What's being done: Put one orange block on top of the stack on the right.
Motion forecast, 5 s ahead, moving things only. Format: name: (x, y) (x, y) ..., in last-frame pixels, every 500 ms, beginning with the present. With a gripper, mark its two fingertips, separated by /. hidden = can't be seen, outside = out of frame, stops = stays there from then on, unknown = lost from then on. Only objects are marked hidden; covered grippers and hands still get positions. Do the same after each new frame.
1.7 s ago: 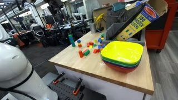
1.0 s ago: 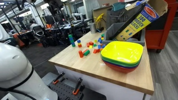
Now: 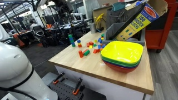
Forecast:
gripper: (73, 20)/(67, 23) (76, 22)/(69, 24) (78, 27)/(72, 28) (80, 25)/(74, 26) (80, 25)/(74, 26) (80, 25)/(74, 26) (81, 26)/(74, 27) (86, 30)/(80, 31) (93, 37)/(87, 36) (94, 39)/(88, 38) (95, 42)/(89, 40)

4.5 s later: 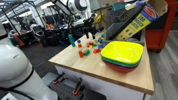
orange block: (101, 50) (101, 50) (101, 50) (101, 50) (101, 50) (99, 50) (98, 49) (97, 49) stops
red block: (98, 51) (98, 51) (98, 51) (98, 51) (97, 50) (95, 50) (93, 49) (91, 49) stops
gripper: (94, 39)/(88, 38) (94, 41)/(89, 40) (98, 45)/(93, 42) (101, 47)/(96, 44) (101, 49)/(97, 45) (100, 49)/(97, 46) (94, 50)/(91, 46) (95, 49)/(92, 46) (96, 48)/(92, 44) (98, 46)/(94, 43) (100, 47)/(94, 44)

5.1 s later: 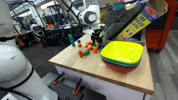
orange block: (96, 49) (96, 49) (96, 49) (97, 48) (97, 48) (97, 46) (94, 43) (88, 43) (85, 41) (84, 40) (84, 38)
gripper: (100, 47)/(94, 44) (100, 48)/(94, 46) (101, 49)/(96, 48) (99, 49)/(97, 49) (100, 49)/(98, 49) (100, 47)/(97, 46) (97, 43)/(94, 43) (91, 43)/(89, 43) (87, 42)/(85, 41) (86, 41)/(85, 40) (86, 39)/(84, 39)

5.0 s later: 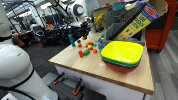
orange block: (84, 38) (83, 37) (82, 36) (80, 36) (79, 36) (77, 36) (77, 37) stops
gripper: (86, 39)/(84, 39) (86, 39)/(84, 39) (84, 37)/(83, 37) (82, 36)/(81, 35) (81, 36)/(79, 36) (80, 37)/(78, 36) (79, 37)/(78, 37) (79, 38)/(78, 37) stops

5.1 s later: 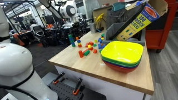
gripper: (79, 39)/(78, 38) (80, 39)/(78, 39) (80, 39)/(78, 39) (81, 39)/(77, 38) (82, 37)/(77, 36) (84, 34)/(79, 32) (90, 32)/(85, 30) (92, 33)/(85, 32) (91, 33)/(84, 32) (87, 31)/(80, 30) (83, 27)/(75, 27)

